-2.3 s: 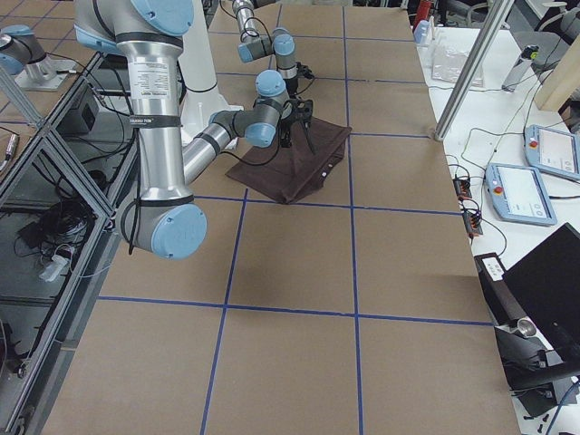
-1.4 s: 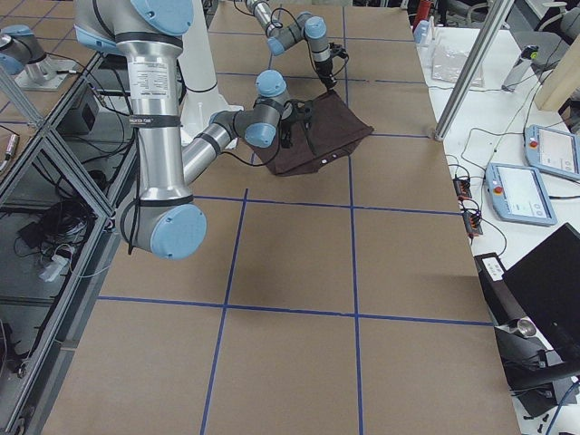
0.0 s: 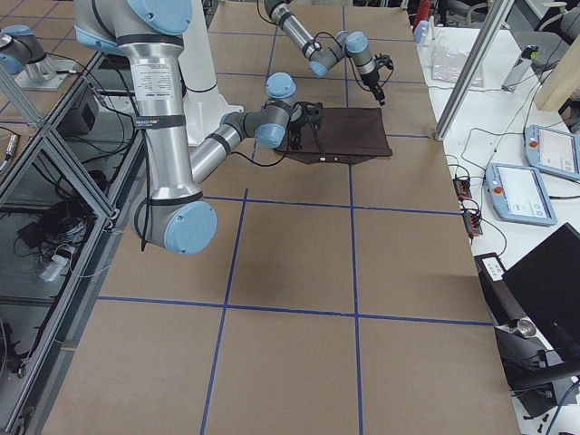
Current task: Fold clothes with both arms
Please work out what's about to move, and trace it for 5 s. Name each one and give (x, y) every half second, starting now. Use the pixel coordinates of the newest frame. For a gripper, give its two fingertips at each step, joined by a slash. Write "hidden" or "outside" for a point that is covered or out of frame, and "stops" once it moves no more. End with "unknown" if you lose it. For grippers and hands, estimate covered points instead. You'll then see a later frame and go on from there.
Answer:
robot's left gripper: (378, 102)/(382, 106) (372, 83)/(378, 93) (359, 68)/(363, 77) stops
robot's right gripper: (302, 126)/(299, 148) (307, 126)/(306, 144) (299, 130)/(299, 144) (291, 135)/(292, 148) (291, 141)/(293, 153) (292, 143)/(293, 155) (293, 142)/(295, 154) (294, 143)/(296, 154) (297, 145)/(299, 157) (302, 152)/(304, 163) (301, 166)/(304, 178)

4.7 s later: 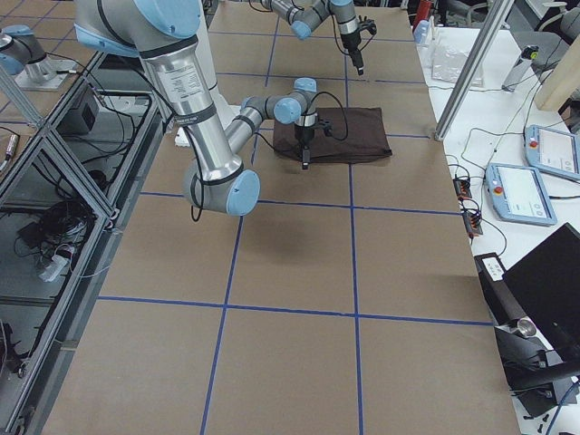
robot's left gripper: (356, 68)/(361, 76) (356, 67)/(360, 75) (351, 70)/(355, 78) (315, 82)/(324, 89) (283, 102)/(294, 109) (272, 105)/(283, 113) (273, 106)/(283, 113) (276, 108)/(283, 113) (278, 110)/(280, 111) (277, 107)/(277, 107) (276, 106)/(276, 106)
robot's right gripper: (302, 158)/(305, 169) (304, 160)/(307, 172) (315, 137)/(319, 150) (310, 121)/(311, 138) (305, 114)/(303, 131) (305, 113)/(302, 131) (305, 113)/(303, 130) (305, 112)/(303, 129) (305, 112)/(303, 130) (305, 114)/(301, 131) (291, 122)/(280, 136)

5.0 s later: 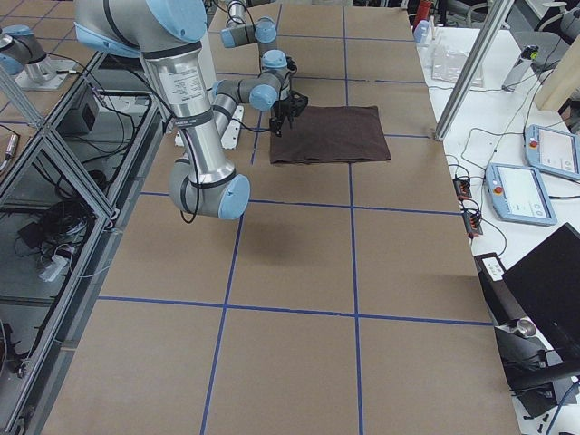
robot's right gripper: (290, 122)/(280, 137) (284, 134)/(272, 147) (285, 144)/(273, 156) (285, 149)/(273, 160) (284, 151)/(274, 159) (281, 151)/(278, 155) (282, 148)/(282, 148) (287, 145)/(280, 151) (282, 144)/(270, 155) (278, 146)/(266, 157) (277, 146)/(266, 157)

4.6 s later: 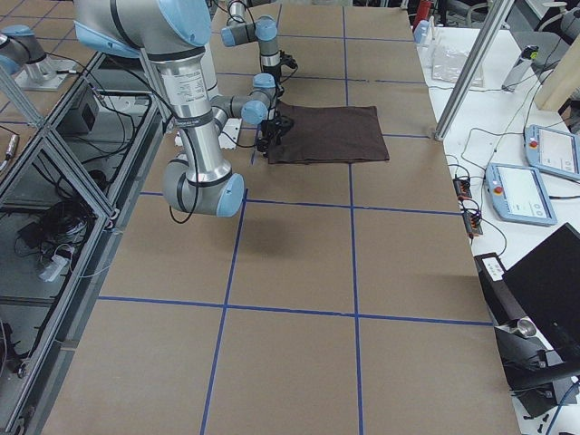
dark brown T-shirt: (326, 134) (326, 134) (327, 134) (327, 133) (328, 133) (323, 132) (316, 130) (313, 130) (323, 130) (328, 130) (329, 130)
robot's left gripper: (277, 105)/(277, 105) (277, 105)/(277, 105) (277, 105)/(277, 105) (277, 104)/(277, 104) (277, 104)/(277, 104) (264, 96)/(264, 97) (252, 90)/(252, 90) (273, 86)/(273, 86) (310, 87)/(310, 87) (347, 87)/(353, 92) (356, 73)/(362, 82)
robot's right gripper: (277, 146)/(266, 157) (277, 146)/(266, 157) (277, 146)/(269, 154) (277, 147)/(276, 148) (279, 138)/(279, 138) (267, 130)/(266, 131) (258, 125)/(258, 126) (288, 122)/(287, 123) (327, 123)/(326, 124) (361, 130)/(358, 138) (377, 135)/(374, 152)

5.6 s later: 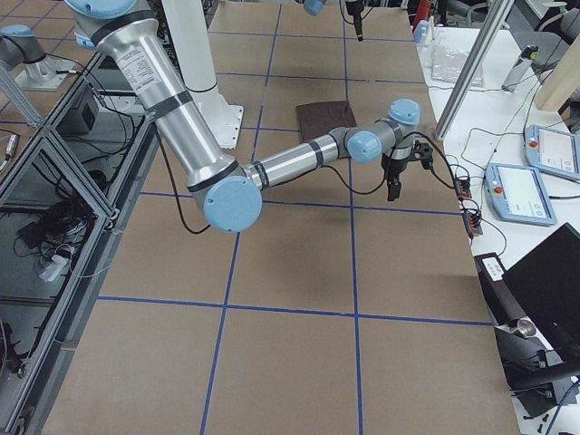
robot's left gripper: (360, 32)/(360, 41) outside/(346, 2) outside/(333, 0) outside/(326, 1) outside/(324, 2) outside/(324, 1) outside/(325, 2) stops
robot's right gripper: (386, 182)/(390, 202) (354, 250)/(362, 277) (332, 264)/(341, 293) (326, 264)/(332, 295) (319, 266)/(322, 298) (309, 282)/(311, 315) (309, 281)/(310, 314) (310, 278)/(311, 311) (311, 276)/(313, 309) (320, 271)/(320, 303) (321, 270)/(321, 303)

